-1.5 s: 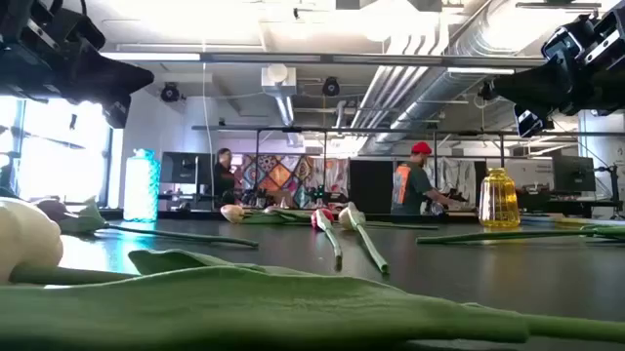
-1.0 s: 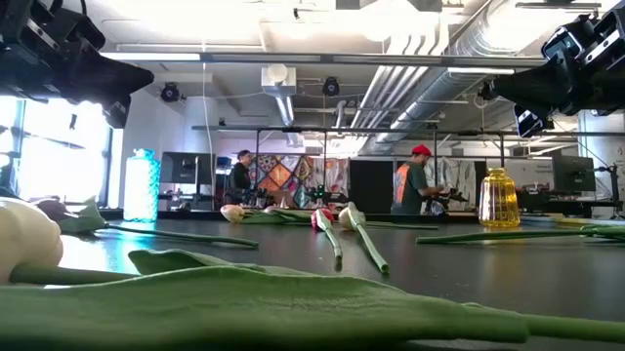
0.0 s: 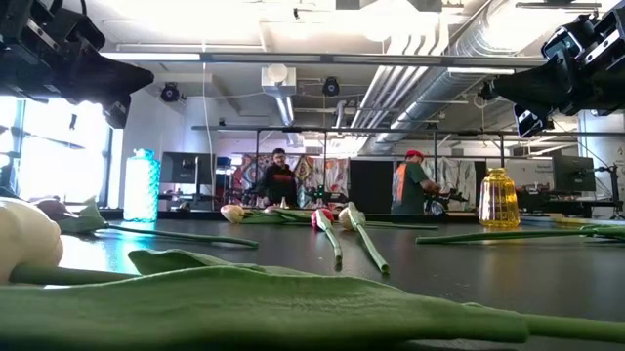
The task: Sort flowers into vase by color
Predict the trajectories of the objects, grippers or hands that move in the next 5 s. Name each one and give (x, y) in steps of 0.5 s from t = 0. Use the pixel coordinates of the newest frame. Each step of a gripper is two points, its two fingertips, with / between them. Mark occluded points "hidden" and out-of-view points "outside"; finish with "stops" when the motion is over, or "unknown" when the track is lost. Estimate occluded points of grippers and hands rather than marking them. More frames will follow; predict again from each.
red tulip: (607, 231) (607, 231) (607, 231) (607, 231) (607, 231) (607, 231) (607, 231) (607, 231) (607, 231) (589, 212) (535, 171)
green tulip stem: (532, 235) (532, 235) (532, 235) (532, 235) (532, 235) (532, 235) (532, 235) (532, 235) (532, 235) (520, 234) (518, 234)
left gripper: (152, 75)/(152, 79) (154, 73)/(154, 77) (156, 71)/(156, 76) (159, 74)/(159, 78) (162, 82)/(162, 87) (166, 100)/(166, 104) (172, 132)/(172, 137) (185, 89)/(188, 101) (193, 98)/(194, 109) (214, 111)/(217, 121) (263, 111)/(264, 117)
right gripper: (492, 84)/(492, 88) (492, 83)/(492, 87) (491, 82)/(491, 86) (486, 81)/(487, 86) (475, 83)/(477, 88) (430, 96)/(432, 98) (471, 166)/(477, 164) (558, 195)/(573, 194) (586, 228)/(602, 227) (550, 208)/(559, 208) (457, 157)/(464, 158)

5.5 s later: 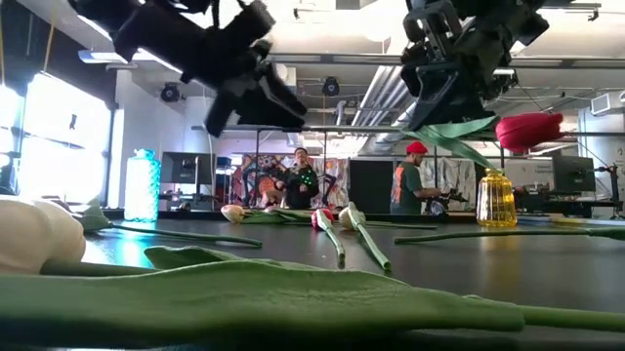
red tulip: (481, 135) (457, 119) (451, 111) (401, 91) (382, 79) (378, 66) (371, 50) (371, 48) (374, 49) (375, 61) (380, 64)
left gripper: (305, 110)/(302, 124) (351, 97)/(351, 120) (342, 115)/(345, 133) (352, 128)/(354, 135) (356, 134)/(356, 138) (361, 119)/(361, 123) (370, 91)/(370, 96) (375, 85)/(375, 90) (379, 83)/(379, 89) (376, 98)/(376, 104) (373, 108)/(373, 114)
right gripper: (407, 129)/(414, 130) (394, 112)/(400, 114) (393, 105)/(398, 108) (374, 39)/(380, 34) outside outside (404, 49)/(415, 60) (393, 46)/(400, 59) (378, 42)/(382, 57) (371, 45)/(376, 63) (373, 55)/(377, 66)

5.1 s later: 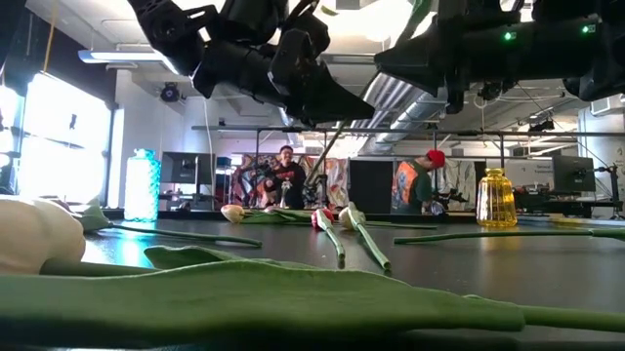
red tulip: (381, 64) (433, 66) (484, 68) (515, 66) (495, 51) (435, 39) (482, 70) (482, 98) (479, 118) (478, 143) (481, 147)
left gripper: (373, 109)/(372, 116) (360, 131)/(358, 138) (348, 153)/(344, 160) (345, 156)/(342, 164) (347, 152)/(343, 159) (349, 149)/(344, 157) (350, 146)/(345, 153) (351, 142)/(347, 150) (347, 152)/(343, 159) (341, 162)/(337, 168) (331, 174)/(328, 179)
right gripper: (374, 58)/(377, 66) (427, 56)/(431, 61) (480, 54)/(486, 57) (512, 59)/(519, 59) (492, 38)/(499, 38) (434, 27)/(437, 31) (480, 65)/(486, 66) (482, 98)/(489, 99) (479, 112)/(489, 111) (484, 120)/(501, 118) (465, 118)/(481, 118)

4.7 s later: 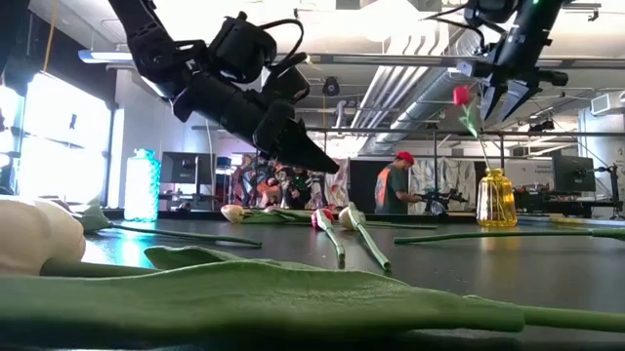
red tulip: (327, 232) (327, 232) (327, 232) (327, 232) (327, 232) (327, 232) (361, 226) (375, 169) (383, 100) (368, 58) (348, 45)
pale pink tulip: (361, 234) (361, 234) (361, 234) (361, 234) (361, 234) (363, 235) (405, 226) (415, 224) stops
green tulip stem: (518, 234) (518, 234) (518, 234) (518, 234) (518, 234) (518, 234) (527, 230) stops
left gripper: (338, 167)/(335, 173) (326, 178)/(323, 183) (292, 172)/(288, 176) (269, 156)/(266, 161) (267, 152)/(264, 157) (268, 151)/(265, 155) (269, 151)/(266, 156) (275, 143)/(272, 148) (284, 133)/(279, 138) (304, 74)/(305, 87) (327, 32)/(334, 51)
right gripper: (483, 122)/(502, 120) (452, 116)/(467, 117) (376, 149)/(390, 155) (314, 169)/(328, 181) (307, 193)/(323, 201) (312, 220)/(329, 223) (303, 217)/(313, 219) (319, 149)/(326, 151) (342, 66)/(349, 70) (334, 13)/(340, 17) outside

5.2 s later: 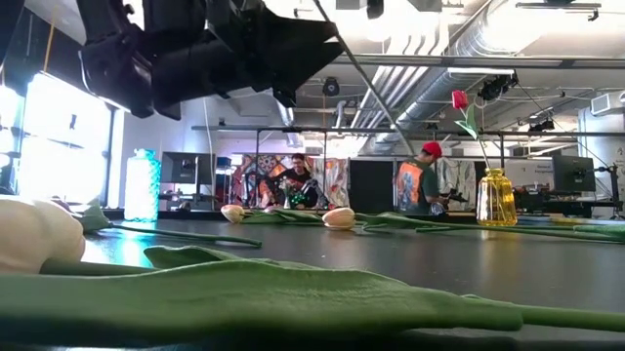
red tulip: (344, 43) (352, 35) (345, 43) (339, 51) (338, 68) (337, 88) (341, 97) (349, 103) (356, 112) (359, 119) (359, 119)
left gripper: (336, 28)/(343, 48) (339, 23)/(343, 37) (342, 34)/(344, 45) (345, 45)/(345, 53) (345, 62)/(345, 69) (345, 82)/(345, 88) (349, 90)/(349, 97) (355, 93)/(354, 100) (358, 99)/(356, 107) (355, 112)/(352, 120) (355, 108)/(353, 117)
right gripper: outside outside outside outside outside (314, 16)/(321, 30) (319, 37)/(331, 54) (322, 55)/(336, 72) (317, 48)/(324, 59) (330, 0)/(337, 3) (308, 23)/(317, 48)

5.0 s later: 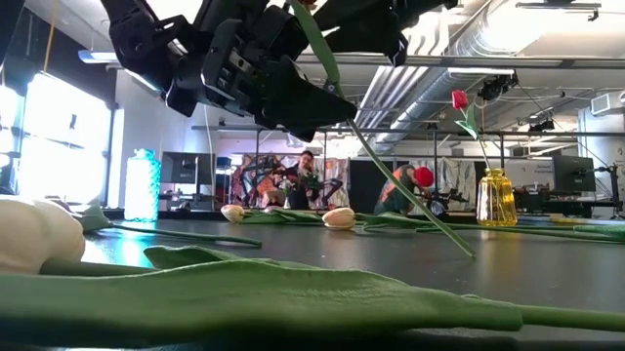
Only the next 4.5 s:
red tulip: (359, 119) (363, 109) (386, 74) (433, 53) (474, 57) (505, 65) (507, 85) (492, 102) (490, 122) (490, 133)
left gripper: (355, 108)/(353, 117) (359, 115)/(357, 123) (359, 122)/(357, 130) (355, 131)/(353, 140) stops
right gripper: (308, 23)/(317, 48) (322, 29)/(328, 36) (357, 0)/(364, 3) outside (469, 6)/(475, 10) (502, 24)/(508, 24) (506, 41)/(512, 41) (485, 61)/(492, 62) (484, 93)/(491, 93) (484, 103)/(492, 102)

